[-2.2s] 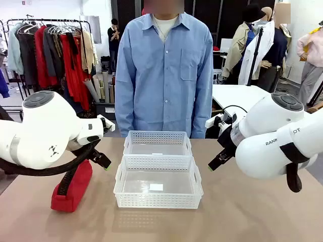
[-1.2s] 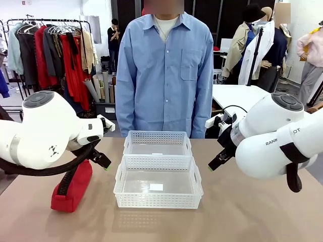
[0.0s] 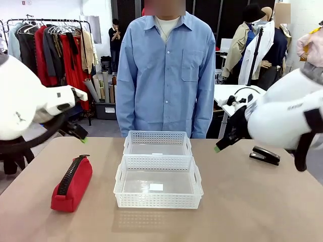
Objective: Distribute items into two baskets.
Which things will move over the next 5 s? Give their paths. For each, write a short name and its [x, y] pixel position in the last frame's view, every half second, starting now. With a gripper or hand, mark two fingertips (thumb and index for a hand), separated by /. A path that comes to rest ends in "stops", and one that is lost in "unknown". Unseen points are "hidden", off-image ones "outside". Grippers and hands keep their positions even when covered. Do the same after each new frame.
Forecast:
human hand: outside outside outside [141, 131]/[134, 138] [126, 124]/[111, 131] [111, 118]/[88, 124] [111, 122]/[88, 128] [111, 126]/[88, 133] [111, 130]/[88, 138] stops
robot's left gripper: [85, 141]/[66, 134] [51, 119]/[32, 113] [15, 107]/outside [6, 108]/outside [9, 103]/outside [9, 99]/outside stops
robot's right gripper: [232, 142]/[216, 150] [255, 120]/[240, 123] [283, 112]/[269, 110] [304, 111]/[292, 107] [314, 108]/[303, 103] stops

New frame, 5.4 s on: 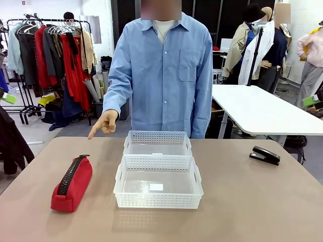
human hand: [113, 131]/[89, 138] [113, 132]/[91, 139] [114, 133]/[91, 140] [114, 133]/[91, 140] [114, 133]/[92, 140] [114, 132]/[91, 140] [114, 133]/[92, 140] [114, 133]/[93, 140] [114, 132]/[93, 140] [117, 128]/[97, 136] [127, 125]/[123, 128]
robot's left gripper: [14, 101]/outside [42, 125]/[26, 121] [54, 143]/[34, 138] [64, 161]/[43, 157] [69, 168]/[47, 164] [75, 172]/[54, 169] [81, 178]/[61, 175] [85, 184]/[65, 181] [80, 186]/[70, 184] [76, 185]/[75, 184] [76, 184]/[75, 184]

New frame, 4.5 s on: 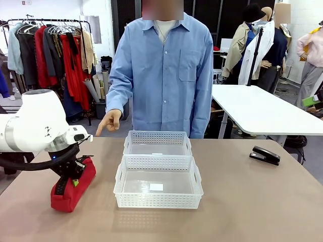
red zippered pencil case: [73, 185] [72, 182] [67, 167] [50, 127] [45, 113] stops
human hand: [117, 128]/[97, 136] [127, 125]/[123, 128] outside outside outside outside [154, 117]/[152, 120] [168, 66]/[166, 62] [169, 69]/[165, 67] [167, 85]/[161, 87] [165, 101]/[156, 107]
robot's left gripper: [76, 185]/[75, 184] [76, 184]/[75, 184] [70, 168]/[69, 168] [53, 128]/[52, 127] [47, 115]/[47, 115] stops

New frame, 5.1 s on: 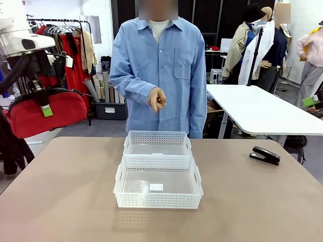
red zippered pencil case: [46, 113] [48, 113] [57, 112] [72, 113] [86, 115] [98, 119] [107, 121] [85, 121] [58, 122] [51, 124] [50, 124]
human hand: [165, 104]/[155, 111] [166, 106]/[157, 113] [167, 109]/[158, 116] [167, 110]/[158, 117] [167, 110]/[158, 117] [166, 108]/[158, 114] [174, 70]/[164, 58] [179, 48]/[166, 25] [177, 53]/[163, 32] [176, 56]/[164, 36] [176, 58]/[166, 41]
robot's left gripper: [49, 115]/[49, 115] [50, 116]/[49, 115] [59, 114]/[58, 114] [74, 117]/[74, 116] [87, 118]/[87, 118] [98, 122]/[98, 122] [109, 126]/[108, 125] [92, 122]/[92, 121] [52, 126]/[52, 126] stops

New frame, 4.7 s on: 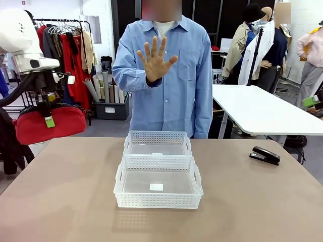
red zippered pencil case: [50, 124] [50, 124] [50, 124] [50, 124] [50, 124] [51, 124] [55, 128] [65, 139] [74, 151] [95, 154] [116, 157]
human hand: [177, 57]/[165, 37] [175, 59]/[167, 43] [173, 112]/[169, 113] [170, 132]/[163, 146] [166, 133]/[159, 148] [166, 132]/[159, 146] [166, 132]/[159, 146] [167, 132]/[160, 147] stops
robot's left gripper: [52, 127]/[52, 126] [52, 127]/[52, 126] [52, 127]/[52, 126] [52, 127]/[52, 126] [52, 127]/[52, 126] [52, 127]/[52, 126] [55, 128]/[56, 128] [60, 142]/[60, 142] [73, 156]/[74, 155] [94, 156]/[94, 155] [115, 162]/[115, 161]

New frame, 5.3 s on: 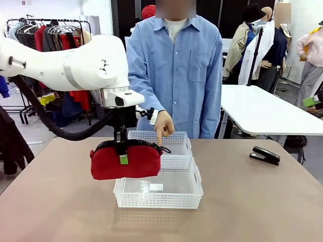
red zippered pencil case: [126, 159] [139, 161] [151, 164] [157, 169] [160, 175] [161, 179] [161, 182] stops
robot's left gripper: [125, 164]/[125, 163] [140, 160]/[140, 160] [150, 167]/[150, 167] [156, 172]/[156, 172] [159, 177]/[159, 176] [159, 183]/[160, 183] [160, 185]/[160, 181] [152, 172]/[153, 162] [147, 165]/[148, 151] stops

